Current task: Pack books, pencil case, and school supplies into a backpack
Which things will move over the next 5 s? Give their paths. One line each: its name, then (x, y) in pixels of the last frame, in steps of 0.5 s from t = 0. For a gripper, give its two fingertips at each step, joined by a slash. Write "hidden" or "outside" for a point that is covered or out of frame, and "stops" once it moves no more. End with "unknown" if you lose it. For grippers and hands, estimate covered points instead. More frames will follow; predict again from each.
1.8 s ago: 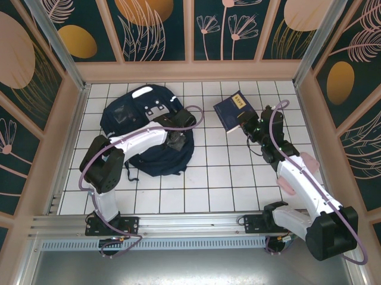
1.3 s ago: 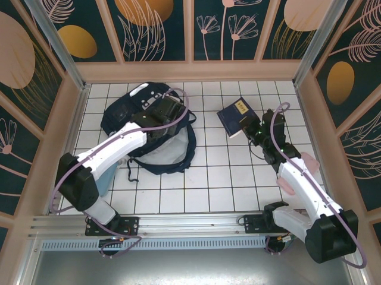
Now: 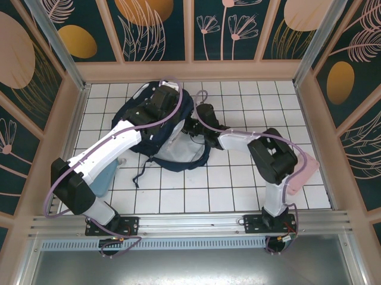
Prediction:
navy blue backpack: (162, 126) (163, 123) (163, 125) (164, 128) (164, 129) (165, 127) (170, 120) stops
left gripper: (176, 117)/(173, 119) (176, 115)/(173, 117) (176, 115)/(173, 117) (185, 110)/(183, 119) (162, 115)/(164, 125) (159, 117)/(161, 126) (172, 121)/(172, 130) (198, 129)/(195, 137) (208, 141)/(200, 142) (205, 144)/(199, 145) (203, 147)/(198, 147)
right gripper: (180, 127)/(182, 123) (178, 124)/(179, 120) (185, 128)/(188, 118) (209, 126)/(213, 118) (195, 126)/(199, 119) (188, 132)/(191, 126) (200, 118)/(202, 114) (218, 121)/(223, 112) (229, 129)/(234, 122) stops

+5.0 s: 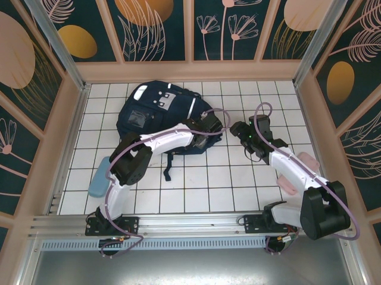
navy blue backpack: (168, 118) (168, 117) (171, 113) stops
left gripper: (203, 147)/(198, 147) (202, 140)/(199, 141) (199, 123)/(196, 124) (199, 119)/(196, 120) (198, 116)/(195, 118) (198, 117)/(196, 119) (199, 117)/(196, 119) (201, 114)/(195, 118) (194, 116)/(189, 121) (165, 128)/(166, 137) (162, 134)/(166, 140)
right gripper: (230, 131)/(235, 123) (221, 137)/(226, 129) (196, 156)/(198, 147) (183, 155)/(184, 146) (181, 150)/(183, 142) (183, 150)/(185, 142) (183, 151)/(185, 143) (180, 149)/(183, 141) (182, 149)/(184, 142) (188, 152)/(189, 144) (189, 149)/(191, 141)

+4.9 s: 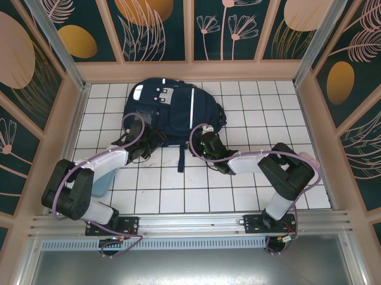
left gripper: (163, 134)/(167, 140) (161, 135)/(165, 140) (160, 136)/(164, 141) (160, 138)/(161, 140) (160, 133)/(161, 135) (160, 133)/(162, 135) (160, 133)/(162, 135) (160, 133)/(162, 135) (160, 133)/(162, 135) (159, 134)/(160, 137) (155, 136)/(157, 138)
right gripper: (190, 150)/(191, 142) (187, 147)/(189, 139) (184, 144)/(186, 135) (182, 144)/(184, 137) (176, 142)/(177, 135) (174, 140)/(176, 134) (173, 139)/(175, 133) (174, 138)/(176, 133) (175, 139)/(178, 135) (182, 142)/(183, 139) (192, 146)/(192, 143)

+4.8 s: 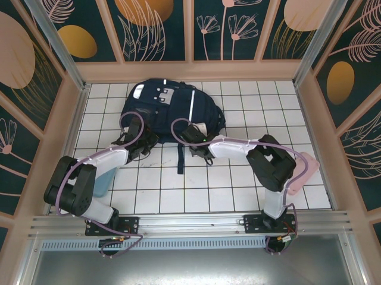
navy blue backpack: (171, 112) (169, 112) (168, 112) (170, 117) (173, 123) stops
left gripper: (157, 136)/(158, 138) (153, 135)/(155, 138) (150, 134)/(152, 137) (148, 129)/(151, 133) (148, 125)/(152, 131) (151, 133)/(155, 139) (154, 142)/(157, 147) (156, 148)/(159, 152) stops
right gripper: (189, 146)/(190, 143) (196, 146)/(196, 143) (203, 146)/(203, 142) (194, 156)/(193, 152) (184, 165)/(182, 162) (183, 165)/(181, 160) (181, 164)/(180, 158) (179, 163)/(178, 156) (178, 162)/(178, 154) (170, 163)/(171, 155) (168, 162)/(169, 156)

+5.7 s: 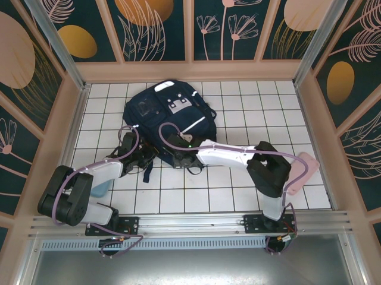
left gripper: (156, 149)/(158, 151) (157, 147)/(159, 149) (153, 142)/(155, 145) (150, 133)/(154, 140) (152, 137)/(156, 144) (154, 145)/(157, 149) (157, 152)/(159, 155) (156, 151)/(158, 154) (153, 150)/(155, 153) (150, 147)/(153, 151) (146, 142)/(151, 149)
right gripper: (173, 163)/(173, 160) (194, 156)/(195, 152) (189, 161)/(189, 157) (183, 164)/(182, 160) (181, 164)/(181, 160) (181, 164)/(180, 161) (180, 164)/(180, 161) (201, 154)/(200, 151) (211, 143)/(211, 139) (214, 138)/(213, 134) (215, 134)/(214, 129)

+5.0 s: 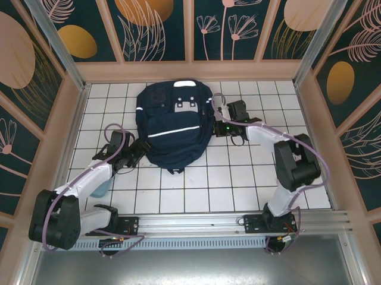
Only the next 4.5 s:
navy blue backpack: (175, 123) (179, 127) (180, 128) (180, 128) (180, 128) (181, 128) (181, 128) (182, 131) (183, 134) (186, 129)
left gripper: (146, 142)/(151, 149) (151, 132)/(155, 139) (159, 130)/(163, 137) (165, 129)/(168, 137) (167, 129)/(170, 137) (169, 129)/(171, 137) (170, 129)/(172, 137) (178, 127)/(179, 135) (193, 123)/(194, 131) (197, 119)/(197, 127)
right gripper: (215, 134)/(214, 129) (217, 125)/(217, 118) (210, 120)/(210, 112) (205, 118)/(205, 110) (204, 118)/(204, 112) (205, 118)/(205, 113) (206, 119)/(206, 115) (209, 126)/(209, 122) (213, 139)/(211, 135) (207, 152)/(205, 148)

